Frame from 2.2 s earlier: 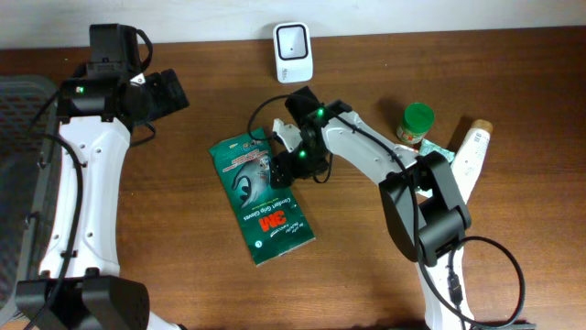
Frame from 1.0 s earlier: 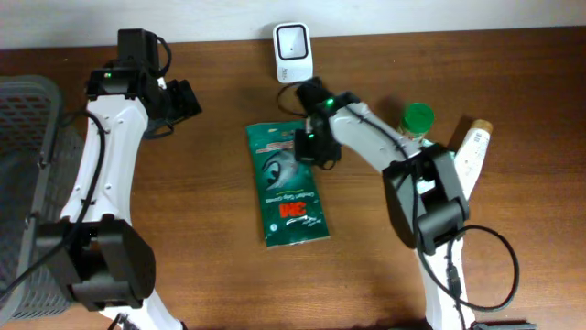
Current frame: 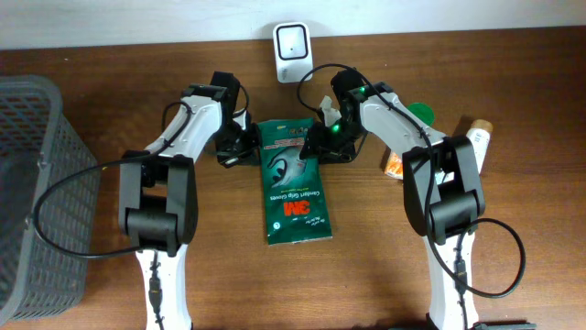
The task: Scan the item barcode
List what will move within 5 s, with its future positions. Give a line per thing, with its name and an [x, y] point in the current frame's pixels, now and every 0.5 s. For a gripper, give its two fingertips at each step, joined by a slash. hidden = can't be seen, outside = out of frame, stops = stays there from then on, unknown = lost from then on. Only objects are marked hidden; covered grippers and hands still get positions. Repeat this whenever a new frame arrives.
green 3M gloves packet: [294, 182] [295, 182] [298, 181] [302, 181] [305, 176] [299, 178] [299, 176] [316, 161] [323, 152] [316, 171] [316, 171]
robot's left gripper: [259, 162]/[259, 162] [266, 161]/[266, 161] [278, 167]/[278, 167] [279, 167]/[279, 167] [280, 167]/[280, 167] [280, 167]/[280, 167] [277, 168]/[277, 168] [232, 130]/[239, 128] [201, 121]/[220, 114] [198, 121]/[222, 113] [243, 127]/[243, 127]
robot's right gripper: [304, 157]/[320, 161] [303, 157]/[320, 161] [328, 162]/[344, 167] [300, 175]/[314, 176] [295, 157]/[305, 157] [289, 174]/[299, 173] [294, 167]/[294, 167] [319, 159]/[319, 158] [320, 150]/[320, 150] [274, 189]/[292, 172] [329, 139]/[350, 137]

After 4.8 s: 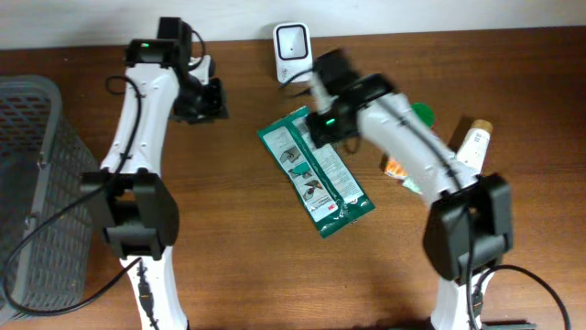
green 3M gloves packet: [316, 171] [316, 171] [317, 171] [306, 174] [300, 176] [300, 176] [299, 176] [296, 177] [297, 176] [307, 162] [311, 139]
robot's left gripper: [218, 119]/[227, 116] [266, 147]/[266, 147] [281, 156]/[281, 156] [281, 155]/[281, 155] [278, 163]/[278, 163] [275, 173]/[275, 173] [275, 173]/[275, 173] [275, 173]/[275, 173] [275, 173]/[275, 173] [265, 176]/[265, 176] [219, 141]/[222, 140]
robot's right gripper: [313, 138]/[336, 132] [333, 147]/[353, 146] [334, 164]/[353, 164] [310, 180]/[329, 181] [322, 166]/[339, 169] [317, 174]/[334, 177] [291, 177]/[303, 178] [305, 175]/[310, 176] [305, 183]/[305, 183] [315, 154]/[315, 154] [320, 138]/[320, 138]

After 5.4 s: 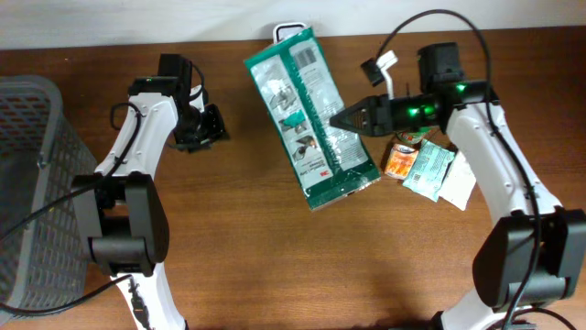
green 3M gloves packet: [312, 119] [316, 117] [320, 116] [319, 68] [321, 31] [335, 35] [341, 33] [351, 27] [388, 52] [440, 102] [455, 137]
robot's left gripper: [209, 145]/[228, 136] [181, 150]/[218, 133] stops
robot's right gripper: [329, 121]/[329, 121] [332, 119]/[332, 119] [328, 119]/[328, 119] [328, 41]/[328, 41] [326, 49]/[326, 49] [343, 37]/[343, 37] [345, 37]/[345, 37] [353, 29]/[353, 29] [374, 51]/[374, 51] [440, 114]/[440, 114] [460, 143]/[461, 143]

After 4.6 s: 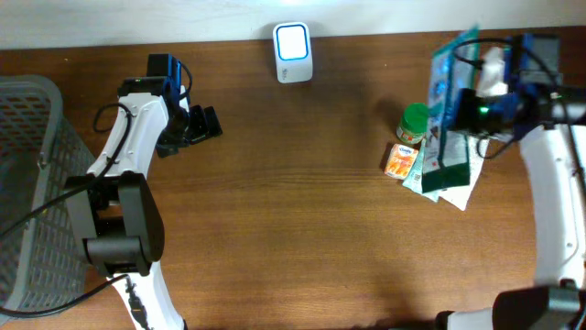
green 3M gloves packet: [451, 112] [450, 143] [444, 162] [446, 166] stops
robot's left gripper: [179, 150]/[217, 133] [179, 150]/[217, 133] [179, 150]/[217, 133] [179, 150]/[217, 133] [179, 150]/[217, 133] [179, 150]/[217, 133] [179, 150]/[217, 133] [179, 150]/[217, 133] [179, 150]/[217, 133] [179, 150]/[217, 133] [171, 118]/[211, 104]
robot's right gripper: [452, 120]/[452, 120] [456, 147]/[458, 149] [450, 141]/[468, 153] [465, 125]/[491, 135] [466, 153]/[529, 164] [467, 157]/[533, 159] [428, 157]/[488, 144] [400, 199]/[451, 187] [398, 206]/[447, 194] stops

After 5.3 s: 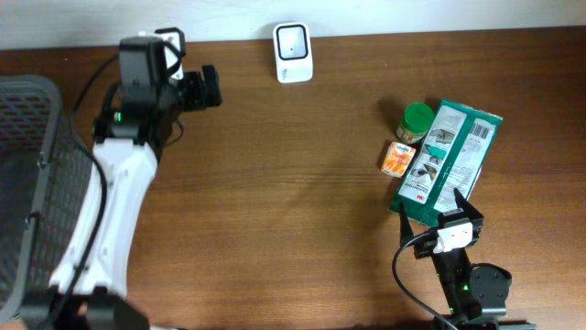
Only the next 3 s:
robot's left gripper: [168, 82]/[216, 77] [162, 161]/[213, 169] [160, 202]/[211, 209] [159, 208]/[210, 216] stops

